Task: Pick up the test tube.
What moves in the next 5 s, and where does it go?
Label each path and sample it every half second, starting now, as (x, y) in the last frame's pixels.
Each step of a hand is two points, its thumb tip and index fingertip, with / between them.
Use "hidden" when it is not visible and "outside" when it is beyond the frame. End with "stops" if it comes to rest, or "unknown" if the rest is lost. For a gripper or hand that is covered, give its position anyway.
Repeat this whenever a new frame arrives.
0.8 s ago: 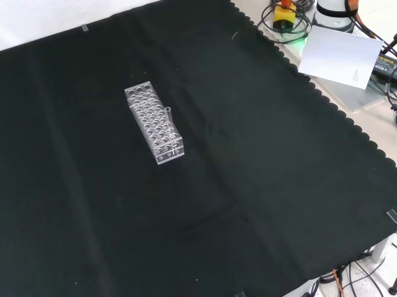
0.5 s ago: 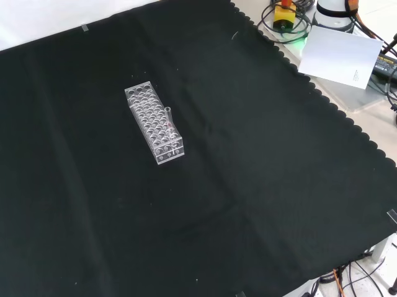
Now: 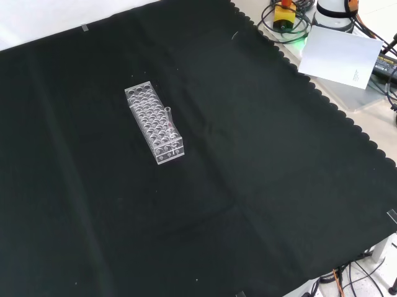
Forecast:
white robot hand: outside outside (213, 6)/(163, 0) (207, 21)/(159, 17) (197, 42)/(152, 41) (189, 61)/(146, 61) (180, 80)/(141, 82) (179, 92)/(143, 96) (184, 100)/(151, 105) (189, 108)/(158, 114) (189, 113)/(160, 117)

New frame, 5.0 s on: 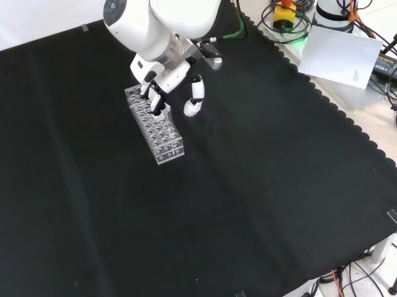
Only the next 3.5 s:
clear glass test tube: (170, 125) (170, 125) (169, 124) (168, 120) (167, 115) (166, 108) (164, 97) (163, 90)
white robot hand: (189, 113)/(160, 117) (180, 118)/(159, 121) (174, 115)/(161, 117) (172, 110)/(160, 112) (171, 105)/(159, 107) (170, 97)/(159, 99) (170, 83)/(158, 85) (169, 75)/(156, 76)

